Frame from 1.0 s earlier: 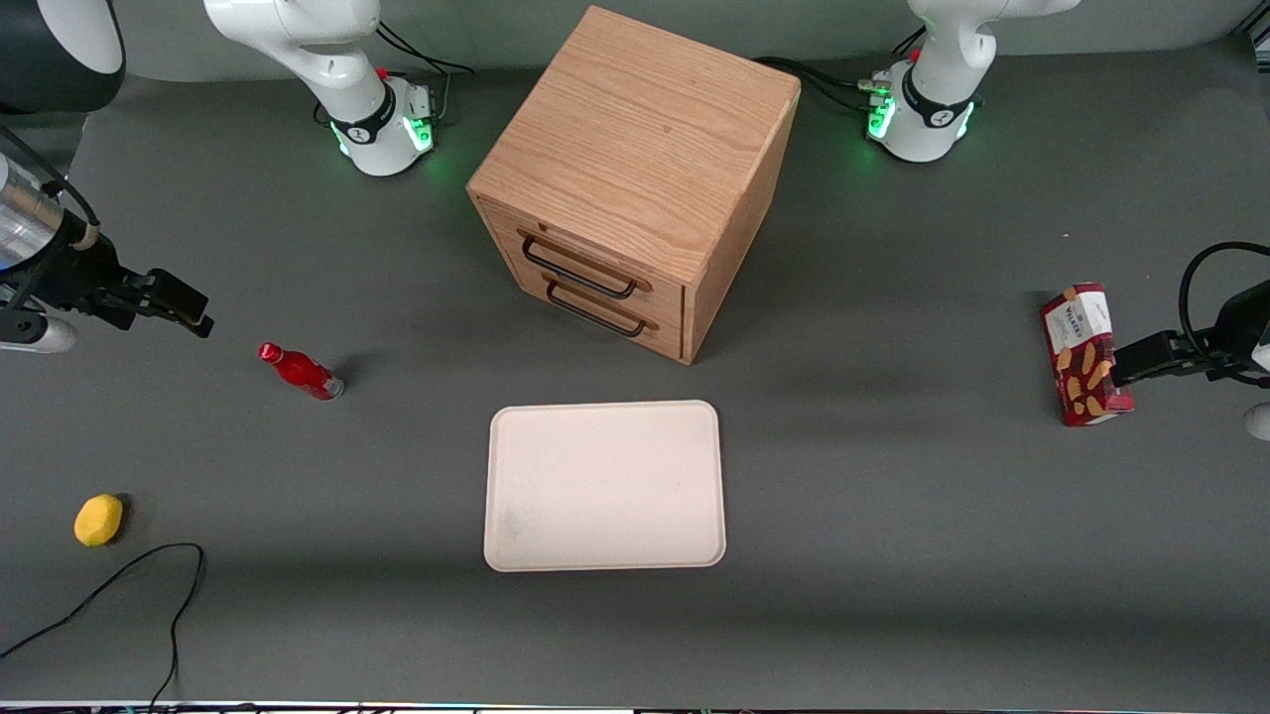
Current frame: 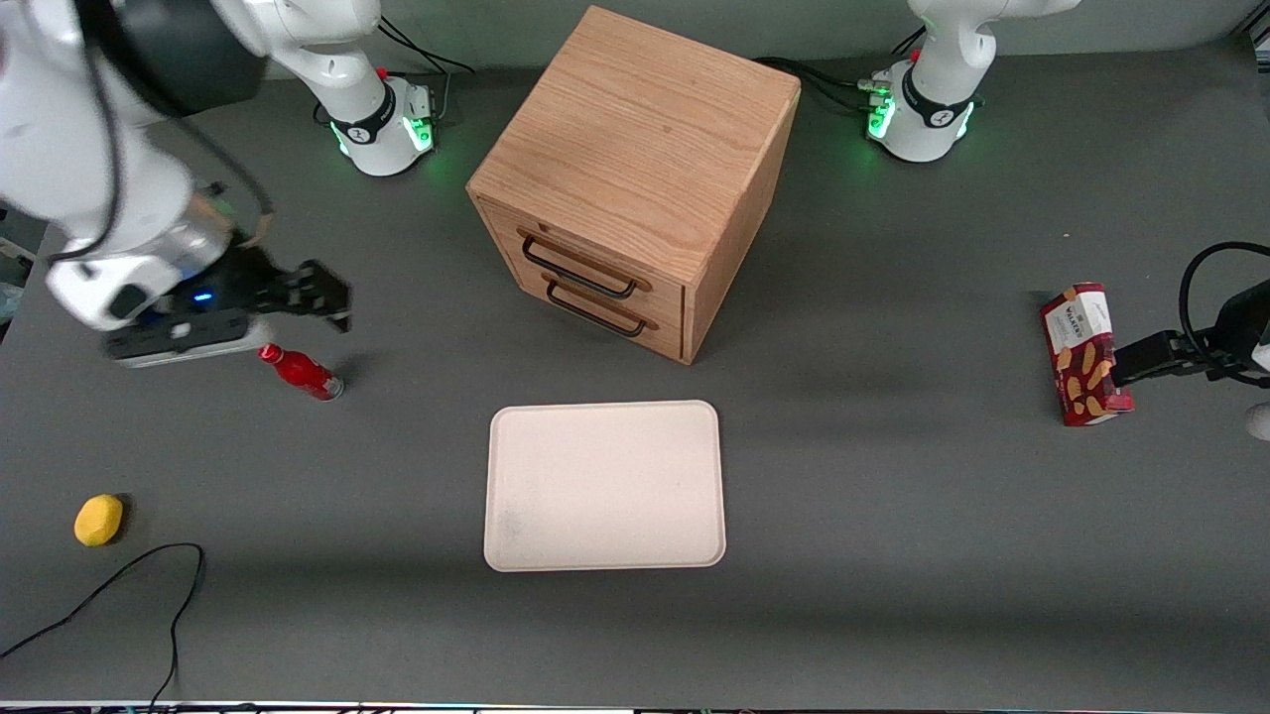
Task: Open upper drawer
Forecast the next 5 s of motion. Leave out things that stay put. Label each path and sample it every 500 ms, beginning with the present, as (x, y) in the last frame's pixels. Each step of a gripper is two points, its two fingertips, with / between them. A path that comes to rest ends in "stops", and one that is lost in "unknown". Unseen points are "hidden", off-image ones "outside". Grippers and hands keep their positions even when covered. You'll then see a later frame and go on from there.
wooden upper drawer with black handle: (621, 200) (621, 200) (621, 200) (621, 200) (621, 200) (617, 208) (590, 255) (559, 307) (548, 325) (540, 339) (540, 339)
gripper: (270, 338)/(346, 325) (442, 295)/(499, 245) (500, 306)/(535, 245) (525, 309)/(555, 251) (542, 322)/(572, 266) (548, 334)/(577, 279) (503, 391)/(539, 339) (445, 459)/(492, 411) (426, 485)/(476, 438) (331, 479)/(396, 431) (123, 339)/(195, 328)

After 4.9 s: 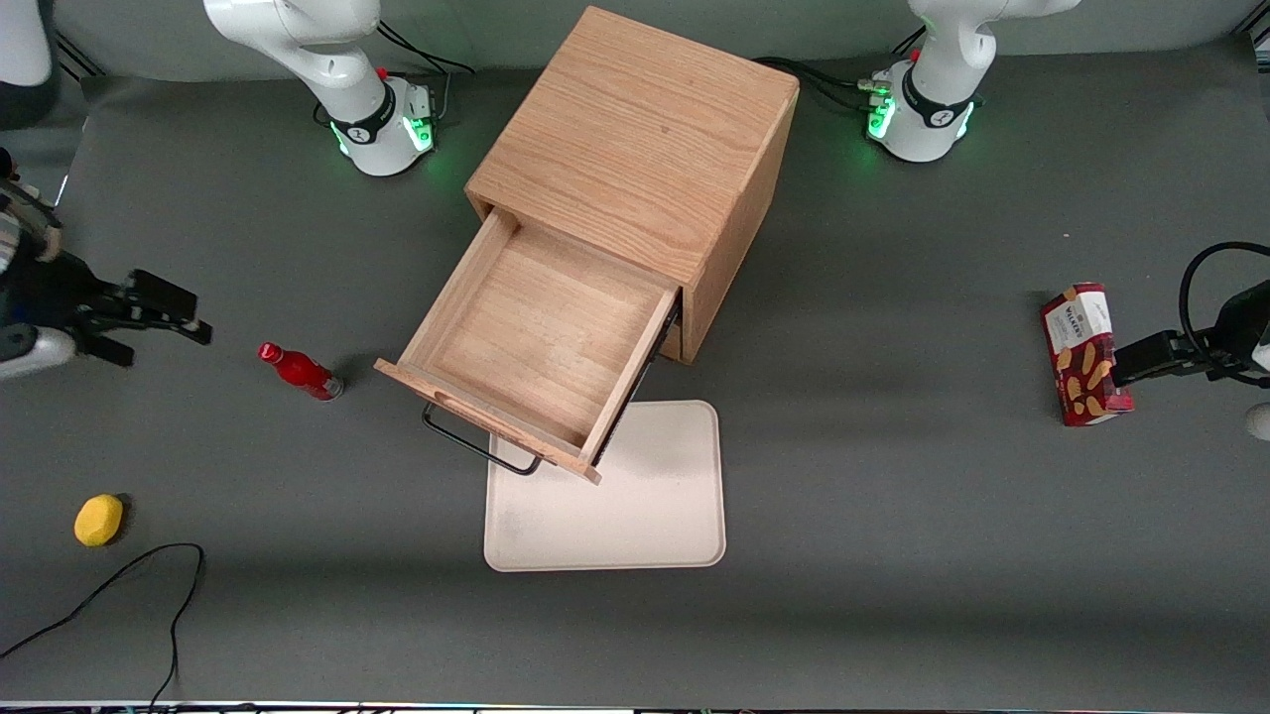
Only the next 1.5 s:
gripper: (142, 365)/(214, 343) (129, 323)/(199, 328) (118, 322)/(188, 329) (112, 341)/(185, 348)

